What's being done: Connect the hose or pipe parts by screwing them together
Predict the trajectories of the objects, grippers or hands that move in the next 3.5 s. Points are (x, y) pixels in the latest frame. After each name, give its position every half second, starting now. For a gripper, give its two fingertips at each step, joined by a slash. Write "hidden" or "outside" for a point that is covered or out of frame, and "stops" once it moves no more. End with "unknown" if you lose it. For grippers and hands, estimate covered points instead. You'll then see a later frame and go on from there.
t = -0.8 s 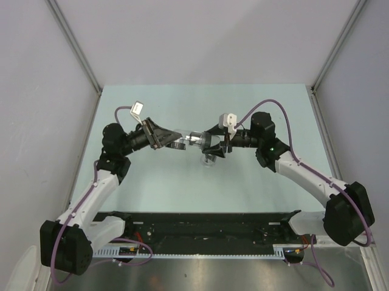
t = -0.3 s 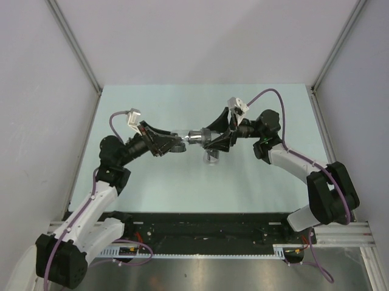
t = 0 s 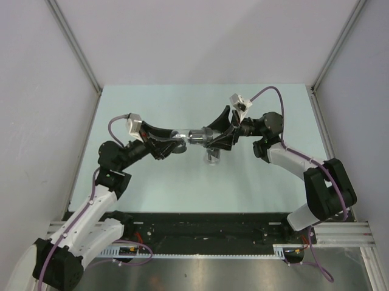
robot's left gripper: (179, 132)/(183, 138) (176, 132)/(181, 136) (174, 137)/(180, 137) (182, 137)/(187, 135) (177, 137)/(183, 134) (159, 130)/(174, 126) (168, 127)/(183, 134) (163, 135)/(178, 145)
robot's right gripper: (205, 143)/(202, 131) (207, 137)/(208, 124) (218, 119)/(230, 115) (215, 127)/(227, 124) (222, 133)/(237, 133) (232, 139)/(250, 140) (237, 135)/(255, 137) (242, 130)/(261, 132)

